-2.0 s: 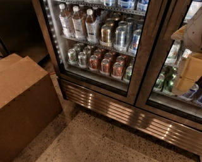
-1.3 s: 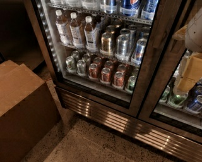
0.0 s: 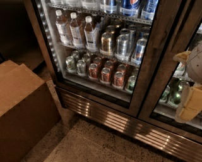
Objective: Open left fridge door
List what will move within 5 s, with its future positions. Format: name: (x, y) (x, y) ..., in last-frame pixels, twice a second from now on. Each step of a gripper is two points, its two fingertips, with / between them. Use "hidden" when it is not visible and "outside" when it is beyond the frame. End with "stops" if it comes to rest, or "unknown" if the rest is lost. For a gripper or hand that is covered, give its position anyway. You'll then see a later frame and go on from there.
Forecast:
robot gripper: (174, 58)/(178, 121) (174, 58)/(178, 120) (174, 58)/(180, 119) (174, 59)/(185, 118) (169, 58)/(180, 117) (150, 59)/(161, 122) (132, 62)/(144, 127) (132, 62)/(144, 127) (132, 63)/(147, 126) (132, 64)/(151, 126) (131, 65)/(151, 125)

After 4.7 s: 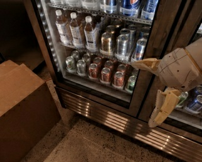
robot gripper: (132, 64)/(151, 126) (131, 65)/(152, 125) (128, 65)/(148, 123) (129, 64)/(147, 124) (134, 63)/(144, 126) (136, 62)/(141, 127) (137, 63)/(142, 127) (141, 62)/(142, 126) (140, 61)/(142, 125) (141, 58)/(143, 124) (142, 54)/(145, 122)

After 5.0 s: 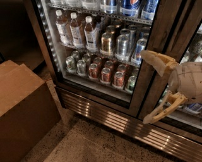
steel-framed glass fridge door: (101, 48) (101, 48) (101, 48) (101, 48) (87, 50) (73, 52) stops
robot gripper: (142, 54)/(145, 122) (143, 55)/(147, 120) (149, 55)/(151, 120) (162, 56)/(159, 122) (166, 56)/(161, 123) (166, 50)/(161, 115) (166, 31)/(159, 90) (154, 34)/(147, 93) (142, 37)/(135, 96) (144, 22)/(135, 75) (140, 28)/(131, 77)

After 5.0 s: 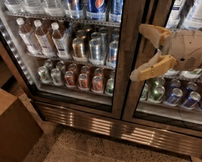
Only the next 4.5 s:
steel-framed glass fridge door: (73, 52) (80, 52) (86, 51) (93, 52) (93, 52) (93, 52) (91, 52) (86, 53) (82, 54) (79, 55)
robot gripper: (140, 28)/(131, 77) (143, 28)/(129, 77) (146, 28)/(128, 76) (150, 29)/(127, 74) (150, 29)/(125, 69) (145, 32)/(125, 56) (129, 39)/(128, 47) (128, 42)/(127, 49) (127, 45)/(126, 50) (127, 47)/(126, 51)

